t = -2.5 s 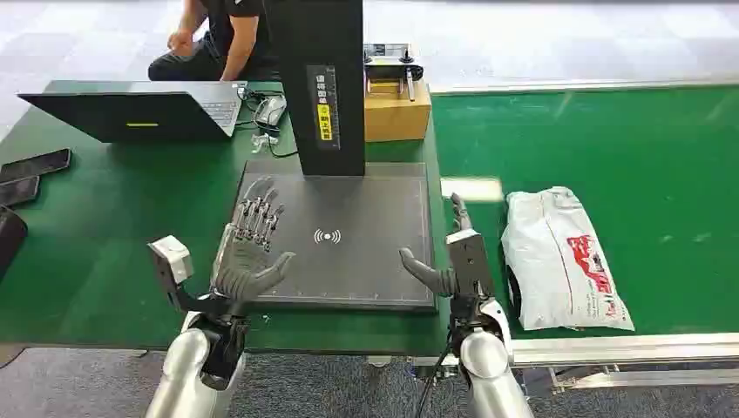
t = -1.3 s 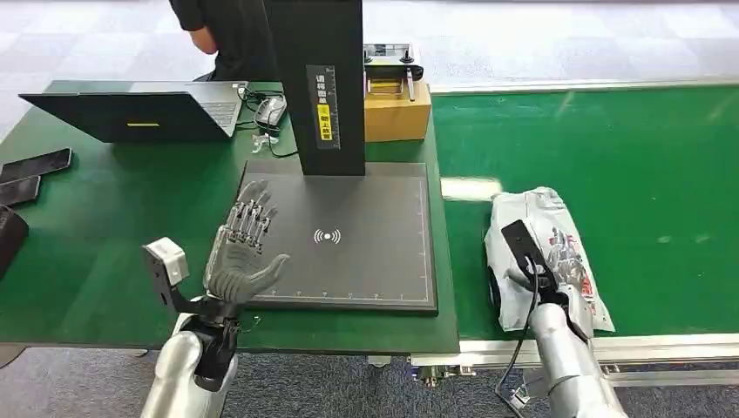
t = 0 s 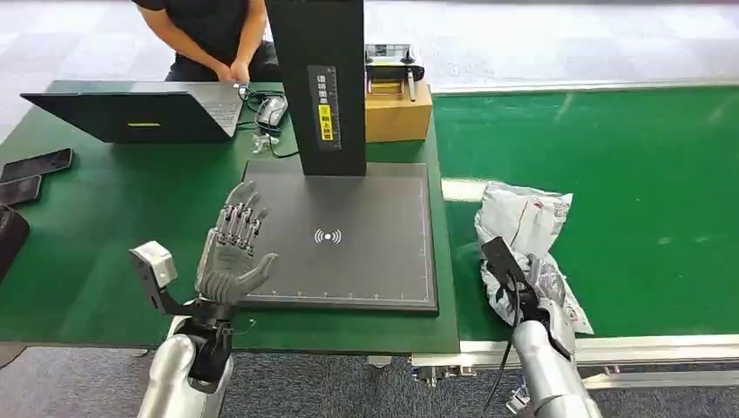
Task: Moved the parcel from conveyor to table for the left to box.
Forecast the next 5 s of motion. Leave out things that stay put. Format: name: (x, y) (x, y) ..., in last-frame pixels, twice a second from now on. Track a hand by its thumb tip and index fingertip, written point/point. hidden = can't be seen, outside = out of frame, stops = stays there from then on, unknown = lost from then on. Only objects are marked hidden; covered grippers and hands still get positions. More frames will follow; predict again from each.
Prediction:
white plastic parcel with red print: (529, 253) (547, 195) (468, 195) (419, 212) (396, 221) (390, 224) (383, 226) stops
right robot hand: (510, 272)/(532, 256) (522, 239)/(551, 219) (451, 236)/(471, 209) (411, 250)/(423, 221) (394, 257)/(395, 224) (392, 258)/(380, 222) (390, 258)/(365, 220) (390, 247)/(390, 197) (415, 221)/(473, 150) (443, 220)/(514, 153) (473, 232)/(545, 184)
human hand on the left: (232, 74)/(233, 83) (269, 54)/(276, 66) (266, 46)/(273, 54) (267, 54)/(273, 63) (258, 60)/(263, 70) (241, 65)/(244, 74) (225, 69)/(226, 79) (221, 70)/(221, 81) (214, 67)/(216, 78) (215, 49)/(218, 63) (211, 56)/(211, 72)
human hand on the right: (236, 73)/(240, 83) (263, 47)/(275, 55) (263, 38)/(274, 45) (265, 47)/(274, 55) (257, 55)/(265, 63) (243, 61)/(249, 71) (229, 68)/(233, 78) (225, 70)/(228, 81) (219, 67)/(219, 78) (217, 51)/(211, 65) (214, 57)/(211, 73)

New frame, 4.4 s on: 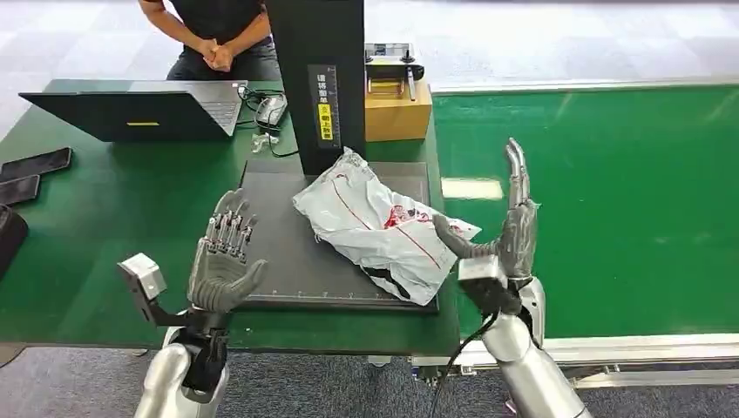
white plastic parcel with red print: (381, 227) (381, 227) (381, 227) (381, 227) (381, 227) (381, 227) (381, 227) (381, 227) (380, 226) (344, 217) (248, 208)
left robot hand: (263, 262)/(254, 216) (267, 262)/(255, 216) (270, 261)/(258, 216) (275, 261)/(264, 215) (296, 260)/(280, 208) (356, 267)/(338, 184) (383, 259)/(389, 195) (369, 254)/(374, 207) (355, 249)/(361, 215) (325, 233)/(323, 202) (240, 229)/(225, 204)
right robot hand: (436, 217)/(508, 147) (467, 229)/(539, 178) (482, 241)/(552, 200) (479, 250)/(547, 210) (463, 259)/(519, 215) (453, 266)/(503, 220) (457, 271)/(508, 222) (467, 276)/(522, 225) (469, 277)/(526, 225) (471, 280)/(529, 229) (475, 285)/(533, 235)
human hand on the left: (216, 47)/(219, 61) (212, 55)/(213, 70) (215, 63)/(216, 77) (224, 60)/(228, 73) (244, 50)/(250, 61) (258, 23)/(265, 30) (254, 4)/(262, 5) (254, 1)/(262, 0) (252, 1)/(262, 1) (246, 0)/(255, 2) (241, 0)/(250, 2)
human hand on the right: (217, 50)/(211, 63) (215, 55)/(211, 72) (218, 61)/(216, 76) (226, 56)/(227, 70) (240, 43)/(246, 56) (252, 16)/(261, 24) outside outside outside outside outside

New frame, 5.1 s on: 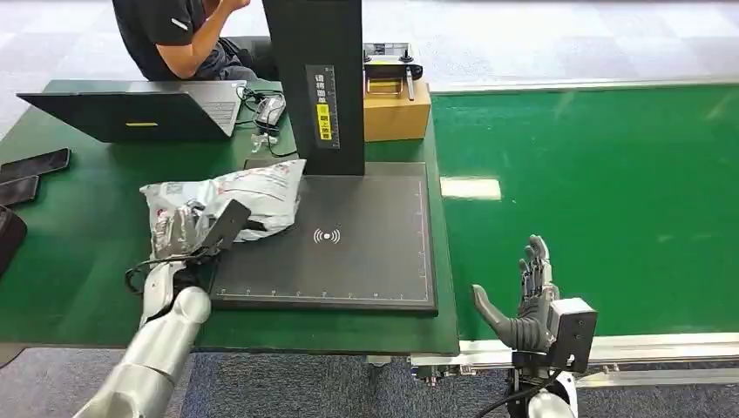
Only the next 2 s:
white plastic parcel with red print: (222, 207) (94, 249) (117, 252) (129, 254) (136, 255)
left robot hand: (216, 230)/(199, 207) (89, 281)/(69, 259) (141, 271)/(125, 231) (187, 268)/(178, 220) (215, 266)/(210, 214)
right robot hand: (476, 286)/(535, 237) (478, 286)/(538, 239) (473, 286)/(531, 236) (463, 277)/(518, 221) (456, 271)/(510, 212)
human hand on the left: (240, 0)/(249, 2) (244, 2)/(252, 9) (216, 54)/(223, 59) (211, 67)/(211, 78) (208, 74)/(203, 89)
human hand on the right: outside (246, 1)/(254, 6) outside outside (267, 76)/(275, 83)

